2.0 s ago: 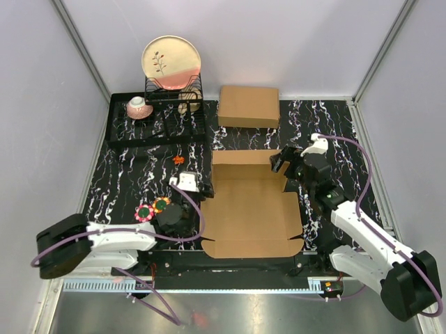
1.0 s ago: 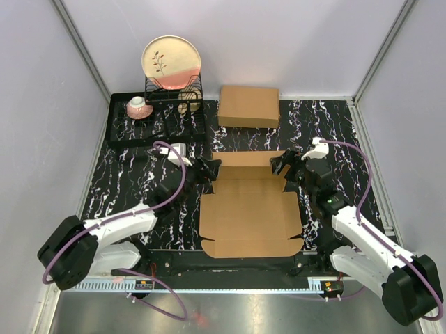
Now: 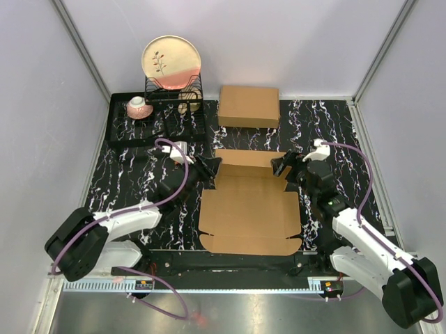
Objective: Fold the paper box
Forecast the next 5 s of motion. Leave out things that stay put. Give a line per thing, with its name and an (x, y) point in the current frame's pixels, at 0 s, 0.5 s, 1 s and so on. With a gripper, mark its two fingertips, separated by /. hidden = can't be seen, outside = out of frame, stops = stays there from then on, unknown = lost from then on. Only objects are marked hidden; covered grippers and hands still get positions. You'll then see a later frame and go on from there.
brown cardboard box with flapped lid: (250, 203) (250, 203) (250, 203) (250, 203) (251, 206) (245, 205) (237, 203) (234, 210) (233, 220) (226, 226) (226, 226)
robot's left gripper: (212, 158)/(220, 157) (190, 149)/(206, 148) (200, 182)/(218, 185) (205, 175)/(221, 178) (217, 172)/(217, 172) (236, 153)/(236, 153) (228, 148)/(228, 148) (230, 158)/(232, 160) (225, 138)/(240, 149) (200, 137)/(220, 145) (166, 159)/(188, 160)
robot's right gripper: (273, 160)/(291, 164) (277, 158)/(298, 162) (286, 157)/(308, 159) (288, 158)/(310, 160) (287, 158)/(309, 160) (291, 143)/(315, 146) (295, 130)/(321, 133) (292, 138)/(317, 141) (285, 146)/(310, 147) (256, 147)/(280, 139) (225, 179)/(242, 159)

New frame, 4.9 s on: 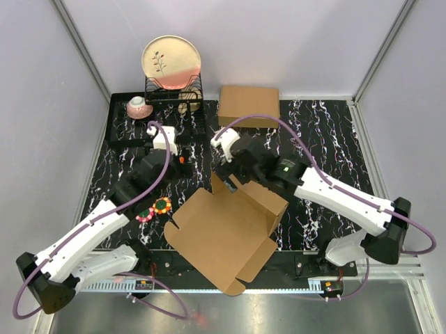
brown cardboard box with flapped lid: (226, 226) (226, 226) (226, 225) (226, 224) (228, 219) (240, 185) (239, 164) (240, 153) (249, 167) (245, 164) (245, 164)
robot's left gripper: (168, 157)/(190, 159) (160, 166)/(182, 166) (159, 167)/(181, 166) (159, 168)/(181, 166) (158, 166)/(180, 165) (152, 129)/(176, 125) (167, 145)/(189, 143) (188, 176)/(210, 175) (187, 168)/(209, 166) (184, 177)/(205, 174) (177, 176)/(197, 173)
robot's right gripper: (226, 177)/(244, 158) (228, 181)/(235, 166) (234, 169)/(234, 169) (234, 171)/(235, 169) (236, 167)/(236, 167) (284, 139)/(284, 139) (304, 154)/(304, 154) (304, 172)/(304, 172) (304, 170)/(315, 181) (292, 148)/(306, 151) (279, 160)/(292, 158)

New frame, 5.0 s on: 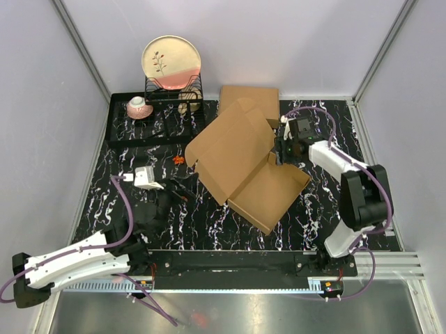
brown cardboard box with flapped lid: (245, 164) (261, 139) (259, 143) stops
robot's left gripper: (176, 175)/(196, 173) (172, 175)/(193, 172) (178, 179)/(201, 177) (179, 178)/(203, 176) (195, 165)/(217, 162) (211, 172)/(224, 172) (191, 167)/(212, 164) (157, 206)/(176, 195) (151, 216)/(168, 203) (164, 202)/(168, 199) (184, 173)/(188, 171)
robot's right gripper: (278, 162)/(290, 161) (288, 174)/(290, 174) (286, 172)/(289, 172) (287, 163)/(302, 164) (290, 166)/(303, 167) (289, 170)/(301, 171) (289, 170)/(301, 171) (287, 170)/(299, 171) stops

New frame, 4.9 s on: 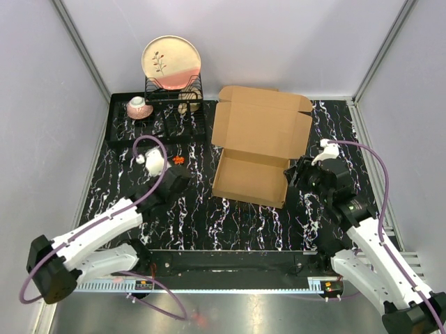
brown cardboard box with flapped lid: (259, 144) (259, 144) (259, 144) (259, 144) (259, 144) (256, 147) (253, 151) (253, 157) stops
orange and yellow flower toy: hidden hidden (233, 165) (233, 165) (233, 165) (230, 169) (227, 172) (226, 177) stops
robot's left gripper: (176, 180)/(180, 178) (228, 153)/(245, 155) (201, 151)/(225, 151) (194, 167)/(214, 165) (208, 163)/(224, 162) (215, 166)/(221, 166) (215, 174)/(215, 174) (208, 184)/(212, 184) (192, 167)/(211, 167) (169, 132)/(184, 126) (174, 128)/(188, 124)
robot's right gripper: (285, 171)/(296, 172) (289, 166)/(300, 167) (290, 168)/(302, 169) (290, 171)/(301, 172) (290, 170)/(302, 172) (290, 171)/(302, 173) (291, 171)/(302, 173) (291, 172)/(303, 174) (299, 157)/(320, 162) (301, 134)/(319, 138) (299, 140)/(312, 144)

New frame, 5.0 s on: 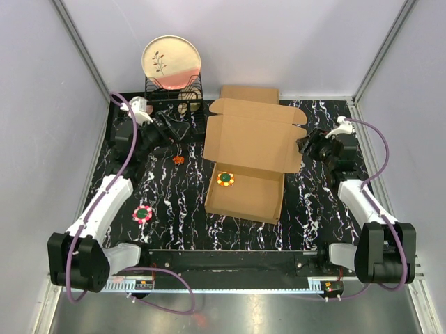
brown cardboard box with flapped lid: (252, 159) (252, 159) (251, 158) (252, 157) (249, 158) (246, 159) (245, 159) (243, 162) stops
orange and yellow flower toy: (225, 179) (225, 179) (225, 179) (227, 178) (224, 177) (221, 178) (220, 179) (218, 182) (219, 185) (217, 186) (216, 186)
robot's left gripper: (174, 128)/(187, 124) (174, 127)/(187, 123) (180, 126)/(193, 122) (189, 125)/(201, 122) (198, 124)/(209, 123) (200, 124)/(211, 123) (204, 118)/(209, 118) (207, 123)/(207, 123) (207, 129)/(207, 129) (204, 129)/(204, 129) (203, 130)/(203, 130)
robot's right gripper: (299, 140)/(312, 144) (295, 136)/(303, 138) (297, 133)/(298, 133) (297, 131)/(297, 131) (296, 134)/(296, 134) (291, 135)/(291, 135) (291, 135)/(291, 135) (288, 136)/(288, 136) (288, 139)/(290, 139) (287, 142)/(294, 142) (285, 138)/(291, 138)

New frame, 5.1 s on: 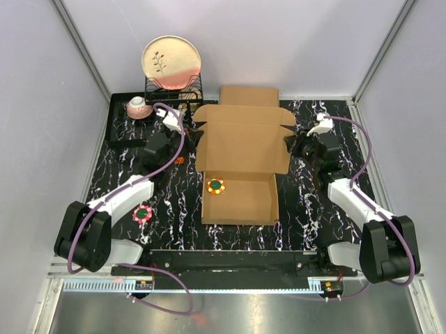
brown cardboard box with flapped lid: (242, 163) (245, 163) (248, 171) (249, 173) (253, 175) (255, 181) (261, 188) (259, 186) (246, 179) (231, 173) (229, 173)
orange and yellow flower toy: (215, 186) (219, 186) (222, 193) (224, 194) (227, 195) (229, 198) (234, 201) (233, 199) (220, 190) (204, 181) (197, 176)
robot's left gripper: (203, 130)/(203, 130) (206, 133)/(206, 133) (208, 144)/(208, 144) (210, 149)/(210, 149) (215, 154)/(215, 154) (219, 164)/(219, 164) (227, 175)/(227, 175) (225, 170)/(225, 170) (210, 157)/(210, 157) (196, 151)/(196, 151) (195, 143)/(195, 143)
robot's right gripper: (286, 137)/(289, 138) (287, 135)/(287, 135) (288, 146)/(288, 146) (288, 149)/(288, 149) (289, 155)/(289, 155) (288, 164)/(288, 164) (290, 168)/(290, 168) (289, 169)/(289, 169) (278, 166)/(278, 166) (266, 165)/(266, 165) (266, 169)/(266, 169)

